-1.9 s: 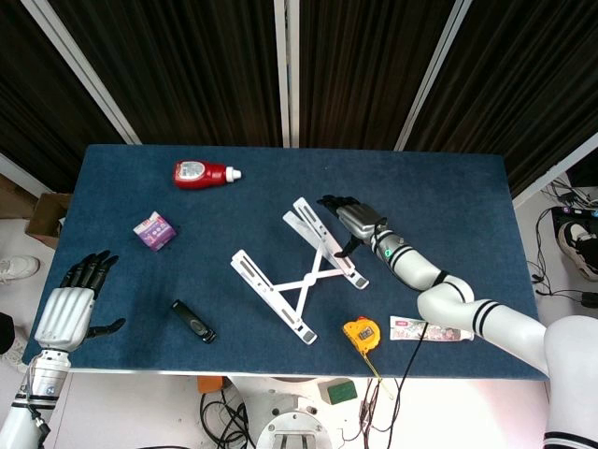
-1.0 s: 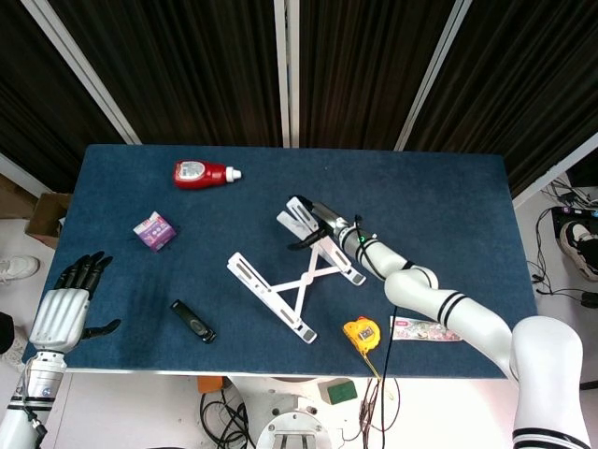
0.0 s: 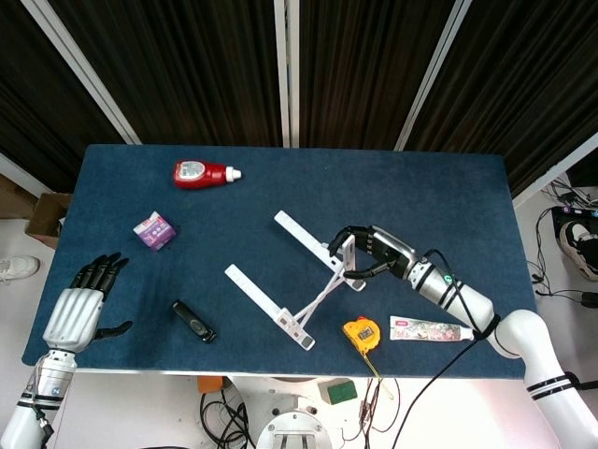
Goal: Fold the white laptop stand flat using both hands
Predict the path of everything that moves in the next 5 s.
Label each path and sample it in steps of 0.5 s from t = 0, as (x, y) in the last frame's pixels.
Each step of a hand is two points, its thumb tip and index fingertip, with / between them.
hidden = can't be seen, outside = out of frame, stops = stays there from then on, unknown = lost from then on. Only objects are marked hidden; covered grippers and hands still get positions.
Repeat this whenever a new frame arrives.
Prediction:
white folding laptop stand: (300, 278) (301, 283) (301, 286) (301, 286) (301, 286) (301, 286) (301, 286) (300, 284) (301, 285) (301, 290) (300, 293)
left robot hand: (131, 323)/(128, 259) (141, 326)/(142, 263) (156, 331)/(161, 266) (213, 348)/(225, 273) (252, 359)/(268, 279) (251, 349)/(262, 266) (263, 362)/(279, 276) (273, 363)/(292, 284) (276, 376)/(295, 299) (275, 381)/(295, 329) (270, 372)/(289, 328)
right robot hand: (345, 274)/(331, 252) (343, 279)/(333, 264) (343, 282)/(331, 268) (350, 284)/(331, 254) (352, 284)/(332, 251) (350, 285)/(331, 252) stops

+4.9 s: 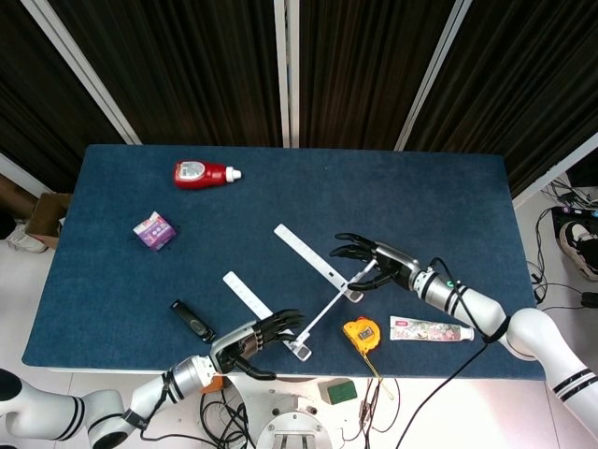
left robot hand: (275, 377)/(296, 338) (251, 350)/(262, 291) (224, 330)/(229, 258) (214, 311)/(231, 249) (225, 291)/(261, 241) (235, 292)/(267, 241) (242, 292)/(271, 242) (247, 291)/(276, 242) (256, 290)/(284, 240) (264, 286)/(290, 235) (247, 275)/(263, 219)
right robot hand: (349, 286)/(330, 254) (341, 283)/(332, 237) (318, 252)/(321, 197) (329, 245)/(332, 183) (364, 260)/(347, 223) (361, 267)/(344, 237) (354, 270)/(337, 244) (345, 274)/(328, 248) (334, 280)/(317, 256) (325, 286)/(308, 263) (318, 293)/(294, 273)

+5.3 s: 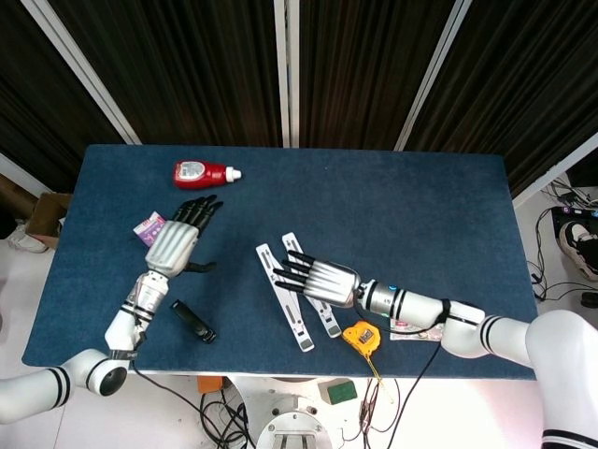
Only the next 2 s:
left robot hand: (215, 265)/(222, 203) (200, 271)/(201, 209) (195, 270)/(192, 207) (190, 268)/(188, 205) (120, 271)/(116, 206)
right robot hand: (307, 299)/(276, 283) (301, 305)/(273, 296) (304, 304)/(268, 297) (304, 294)/(269, 284) (375, 269)/(344, 220)

